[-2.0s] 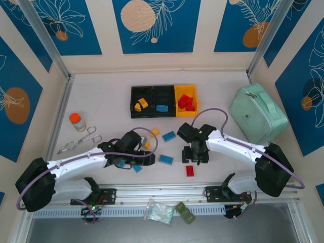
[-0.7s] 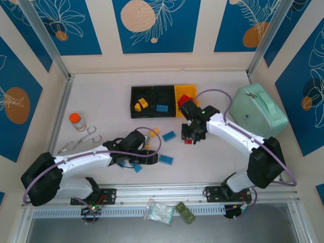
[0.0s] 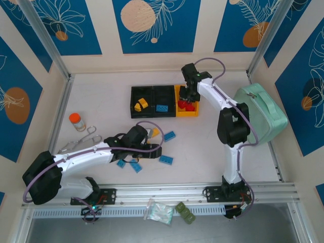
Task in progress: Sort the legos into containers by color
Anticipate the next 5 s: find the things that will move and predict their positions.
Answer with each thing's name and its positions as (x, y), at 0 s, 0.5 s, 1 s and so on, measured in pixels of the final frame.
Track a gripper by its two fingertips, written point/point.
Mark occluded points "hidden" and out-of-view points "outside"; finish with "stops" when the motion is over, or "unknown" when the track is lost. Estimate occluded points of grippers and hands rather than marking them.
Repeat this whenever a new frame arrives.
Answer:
long blue lego brick: (169, 136) (169, 136) (169, 136) (169, 136) (169, 136) (169, 136) (168, 136) (168, 135) (169, 132) (168, 108) (165, 100)
robot's left gripper: (149, 152)/(160, 152) (149, 152)/(160, 152) (149, 152)/(160, 152) (144, 150)/(155, 150) (131, 151)/(144, 150) (131, 154)/(144, 152) (131, 156)/(144, 154) (132, 156)/(144, 154) (133, 156)/(145, 154) (139, 148)/(151, 146) (141, 147)/(152, 145)
robot's right gripper: (184, 100)/(189, 100) (182, 93)/(187, 93) (179, 91)/(187, 93) (180, 94)/(189, 96) (177, 112)/(189, 113) (168, 129)/(182, 134) (166, 131)/(178, 137) (167, 135)/(173, 137) (168, 129)/(173, 131) (167, 101)/(172, 103) (163, 96)/(168, 98)

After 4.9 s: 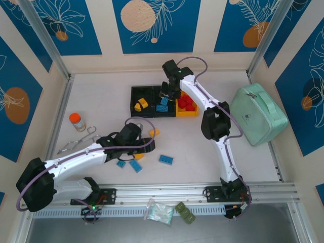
long blue lego brick: (166, 159) (166, 159) (166, 159) (166, 159) (166, 159) hidden hidden hidden (169, 110) (169, 108) (169, 105)
robot's left gripper: (141, 146)/(153, 144) (139, 148)/(151, 146) (136, 149)/(148, 146) (127, 149)/(139, 145) (128, 157)/(139, 152) (128, 158)/(139, 153) (128, 160)/(139, 155) (132, 157)/(142, 152) (139, 150)/(150, 145) stops
robot's right gripper: (164, 97)/(169, 99) (161, 97)/(167, 99) (162, 99)/(170, 102) (165, 113)/(176, 114) (167, 152)/(177, 148) (162, 164)/(171, 158) (165, 161)/(169, 157) (163, 142)/(168, 139) (166, 111)/(172, 111) (166, 105)/(172, 105) (167, 104)/(172, 104)

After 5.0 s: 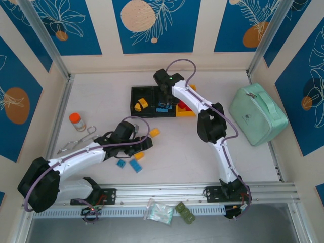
yellow lego brick: (154, 133) (154, 133) (154, 133) (154, 133) (154, 133) (154, 133) (154, 133) (148, 118) (145, 110) stops
robot's left gripper: (141, 149)/(151, 145) (141, 149)/(151, 144) (132, 151)/(143, 146) (137, 137)/(149, 136) (148, 128)/(160, 131) (151, 129)/(161, 133) (154, 134)/(158, 136) (149, 118)/(153, 119) (143, 103)/(147, 103) (140, 106)/(148, 107) (138, 105)/(147, 105)
robot's right gripper: (167, 104)/(172, 104) (164, 103)/(172, 102) (164, 105)/(173, 104) (172, 130)/(182, 130) (184, 147)/(193, 147) (184, 151)/(194, 152) (183, 150)/(193, 151) (178, 150)/(188, 150) (174, 150)/(183, 150) stops

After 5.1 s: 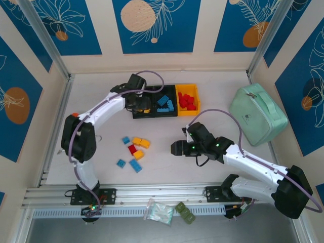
yellow lego brick: (137, 141) (137, 141) (138, 141) (139, 141) (142, 140) (144, 135) (145, 123) (146, 109) (146, 98) stops
robot's left gripper: (137, 105)/(146, 105) (131, 129)/(143, 129) (130, 142)/(143, 138) (134, 141)/(146, 137) (138, 140)/(147, 137) (142, 133)/(147, 132) (140, 117)/(145, 115) (139, 97)/(144, 96) (143, 95)/(148, 94) (142, 95)/(150, 93) (139, 101)/(148, 99)

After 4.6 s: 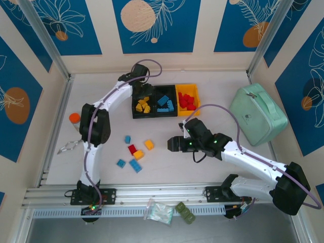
yellow lego brick: (149, 145) (149, 145) (149, 145) (149, 145) (150, 144) (149, 134) (144, 113) (146, 102) stops
robot's left gripper: (141, 95)/(149, 93) (139, 105)/(148, 104) (141, 133)/(152, 132) (143, 144)/(155, 142) (146, 146)/(154, 144) (148, 137)/(153, 136) (140, 111)/(145, 111) (143, 101)/(147, 101) (144, 99)/(149, 98) (142, 101)/(150, 100) (131, 113)/(140, 112)

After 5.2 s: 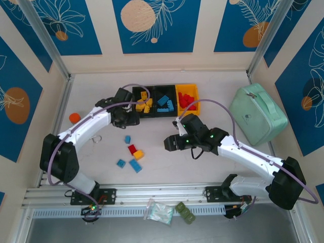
small blue lego brick: (128, 139) (128, 139) (128, 139) (135, 129) (147, 116) (159, 106) (163, 104) stops
robot's left gripper: (126, 123)/(136, 122) (120, 137)/(131, 136) (124, 139)/(128, 139) (129, 133)/(131, 133) (145, 116)/(147, 116) (158, 101)/(160, 101) (159, 101)/(166, 101) (155, 104)/(163, 104) (140, 118)/(150, 119) (124, 140)/(137, 138) (125, 149)/(136, 147)
robot's right gripper: (166, 144)/(176, 142) (162, 146)/(171, 142) (161, 146)/(171, 142) (166, 144)/(176, 141) (176, 142)/(186, 140) (180, 143)/(189, 142) (181, 142)/(190, 141) (180, 143)/(190, 142) (176, 141)/(186, 140) (165, 142)/(176, 139) (163, 142)/(174, 139)

